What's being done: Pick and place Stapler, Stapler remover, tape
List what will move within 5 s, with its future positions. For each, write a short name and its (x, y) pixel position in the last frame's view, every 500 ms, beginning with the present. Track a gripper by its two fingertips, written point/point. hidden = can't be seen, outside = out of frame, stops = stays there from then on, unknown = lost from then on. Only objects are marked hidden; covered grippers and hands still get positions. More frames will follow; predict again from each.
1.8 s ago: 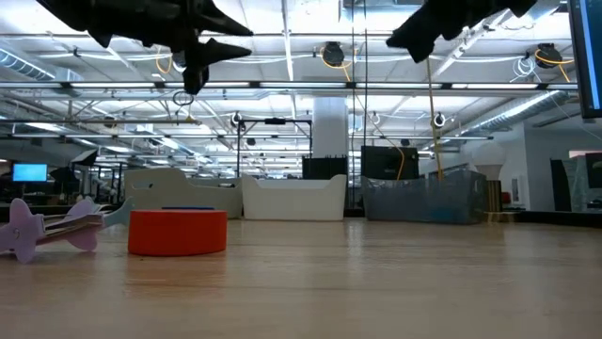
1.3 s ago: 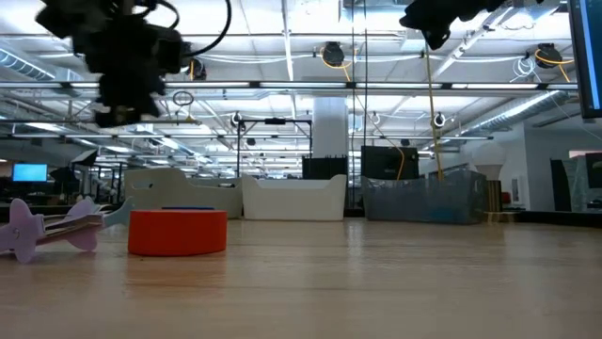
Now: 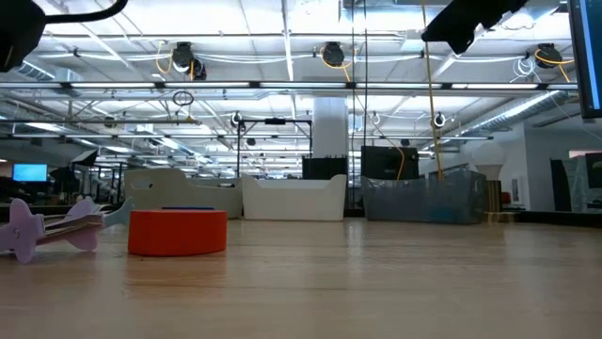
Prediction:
robot's left gripper: outside outside outside outside outside outside (221, 37)/(225, 26) (309, 3)/outside outside (328, 4)/outside (328, 5)/outside
robot's right gripper: (426, 30)/(423, 38) (437, 50)/(433, 59) (444, 59)/(440, 68) (444, 58)/(440, 67) (444, 58)/(441, 67) (443, 55)/(440, 66) (426, 5)/(419, 18) outside/(384, 6) outside outside outside

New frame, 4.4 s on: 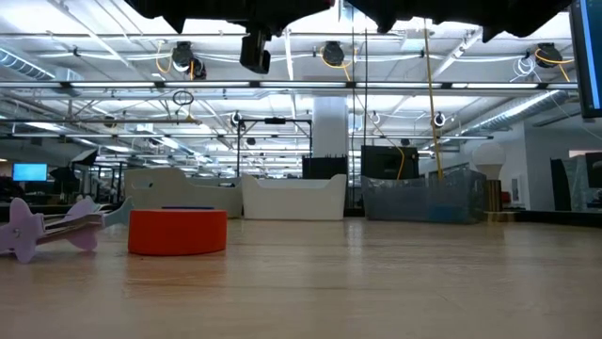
red tape roll: hidden hidden (323, 0) (322, 0) (323, 2) (329, 24) (346, 94) (380, 145) (397, 184) (406, 201) (407, 205)
robot's left gripper: (328, 4)/outside (328, 4)/outside (327, 5)/outside (325, 13)/(326, 3) (323, 19)/(324, 8) (299, 63)/(303, 40) (247, 142)/(255, 130) (236, 132)/(243, 123) stops
robot's right gripper: outside outside outside outside outside (320, 24)/(319, 27) (345, 93)/(346, 94) (382, 145)/(384, 145) (401, 185)/(402, 185) (410, 199)/(412, 199) (411, 200)/(412, 199)

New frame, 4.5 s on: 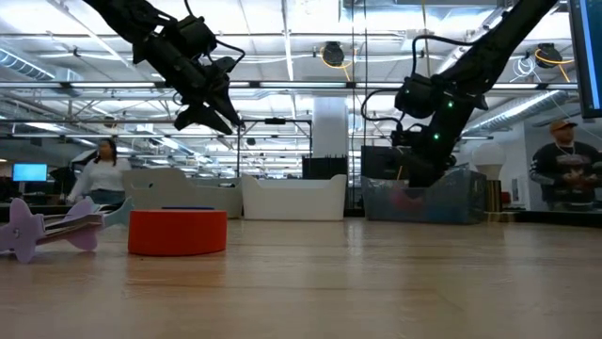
robot's left gripper: (232, 133)/(239, 125) (232, 133)/(239, 125) (232, 133)/(239, 125) (231, 134)/(238, 126) (238, 130)/(245, 119) (244, 120)/(252, 109) (228, 107)/(238, 92) (190, 142)/(200, 133) (185, 189)/(194, 186) (188, 189)/(196, 184) (191, 190)/(199, 186)
robot's right gripper: (410, 199)/(412, 199) (411, 200)/(412, 199) (414, 202)/(417, 201) (401, 170)/(404, 170) (408, 109)/(408, 109) (426, 94)/(426, 94) (448, 118)/(448, 118) (445, 112)/(445, 112) stops

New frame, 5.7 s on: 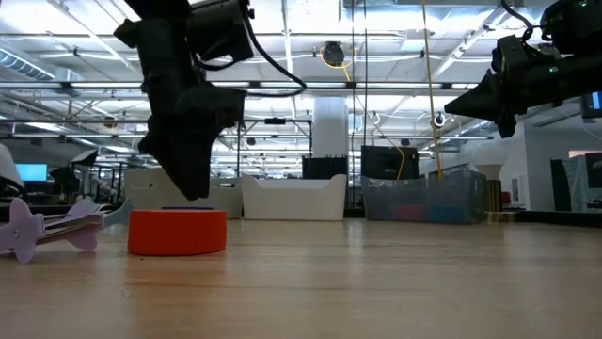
blue tape roll: (188, 218) (179, 218) (187, 203) (250, 111) (316, 5) stops
robot's left gripper: (192, 198)/(201, 195) (179, 232)/(189, 232) (181, 224)/(183, 224) (284, 95)/(287, 89) outside outside outside outside outside outside outside
robot's right gripper: (445, 110)/(445, 110) (445, 110)/(445, 110) (445, 110)/(445, 110) (442, 84)/(442, 84) (431, 29)/(428, 36) (374, 8)/(370, 25) (335, 5)/(334, 23) outside/(319, 16) (320, 2)/(320, 9) (320, 5)/(320, 8) (320, 7)/(320, 10)

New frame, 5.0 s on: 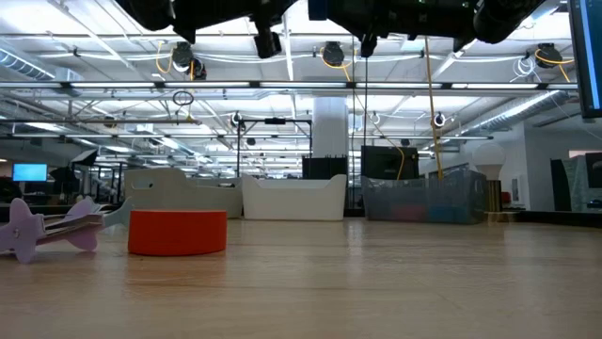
blue tape roll: (318, 2) (321, 19) (354, 65) (372, 111) (387, 156) (395, 187) (395, 197) (395, 199) (395, 204) stops
robot's left gripper: outside (306, 30)/(305, 10) (300, 55)/(301, 37) (285, 94)/(289, 77) (253, 136)/(259, 124) (250, 141)/(255, 132) (250, 141)/(255, 132) (250, 141)/(255, 132) (251, 141)/(256, 131) (247, 141)/(254, 131) (245, 133)/(252, 121)
robot's right gripper: (320, 7)/(320, 10) (324, 25)/(324, 27) (360, 62)/(361, 63) (382, 123)/(384, 123) (391, 164)/(392, 163) (396, 185)/(397, 184) (397, 193)/(398, 192) (396, 194)/(398, 192) (391, 171)/(394, 169) (417, 119)/(421, 120) (441, 87)/(444, 90)

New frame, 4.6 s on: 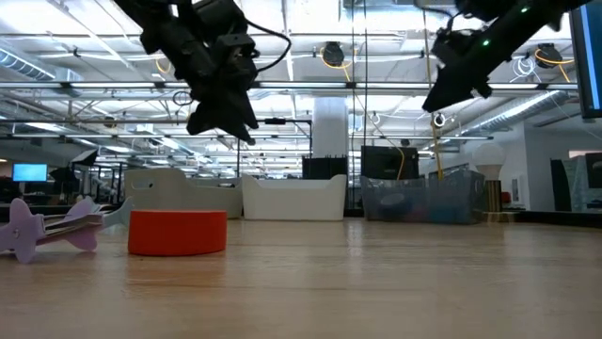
red tape roll: (178, 233) (178, 233) (178, 233) (178, 233) (178, 233) (178, 233) (179, 231) (183, 228) (187, 225) (220, 199) (288, 125)
robot's left gripper: (248, 139)/(255, 128) (243, 131)/(250, 118) (229, 121)/(233, 107) (178, 168)/(175, 153) (187, 204)/(183, 201) (193, 203)/(189, 201) (173, 250)/(167, 252) (188, 243)/(182, 246) (204, 238)/(203, 241) (209, 238)/(208, 239) (302, 136)/(304, 133)
robot's right gripper: (423, 110)/(427, 112) (445, 84)/(448, 88) (451, 91)/(453, 96) (445, 101)/(446, 106) (443, 95)/(444, 101) (443, 94)/(444, 100) (443, 95)/(444, 101) (443, 95)/(444, 101) (443, 95)/(444, 101) stops

